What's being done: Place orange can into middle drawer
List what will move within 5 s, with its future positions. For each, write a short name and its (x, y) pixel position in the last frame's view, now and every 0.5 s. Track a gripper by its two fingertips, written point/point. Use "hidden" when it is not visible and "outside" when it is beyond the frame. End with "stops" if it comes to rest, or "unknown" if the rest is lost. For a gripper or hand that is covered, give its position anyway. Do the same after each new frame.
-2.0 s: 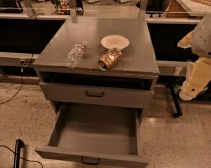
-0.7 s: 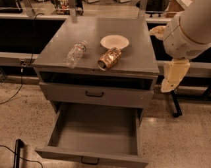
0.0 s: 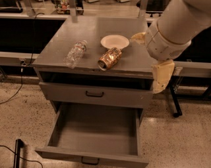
robot gripper: (130, 40)/(155, 92) (111, 48)/(145, 90) (96, 53)/(132, 88) (96, 52)/(132, 85) (96, 50)/(133, 76) (96, 48)/(133, 72) (95, 46)/(133, 68) (96, 51)/(133, 67) (98, 50)/(133, 66) (99, 51)/(131, 65) (101, 53)/(126, 65)

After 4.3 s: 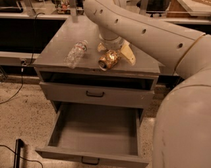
orange can: (110, 59) (110, 60) (110, 60) (111, 60) (112, 59) (110, 66) (111, 70) (112, 77) (115, 91) (119, 109) (121, 114)
robot gripper: (99, 50)/(133, 65) (101, 52)/(128, 65) (103, 54)/(123, 65) (105, 54)/(120, 66) (108, 52)/(122, 66) (106, 58)/(120, 74) (108, 62)/(121, 78) (110, 68)/(119, 86) (119, 84)/(120, 102) (124, 102)/(122, 121) (127, 107)/(124, 126)

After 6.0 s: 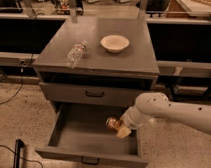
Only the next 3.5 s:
orange can: (117, 126) (114, 125) (112, 125) (109, 127) (106, 128) (104, 130) (100, 134) (97, 137)
robot gripper: (121, 119)/(119, 137) (117, 118)/(114, 135) (115, 119)/(112, 136) (112, 121)/(109, 137) (109, 122)/(106, 138) (107, 123)/(105, 139) (108, 121)/(105, 143) (108, 117)/(106, 147)

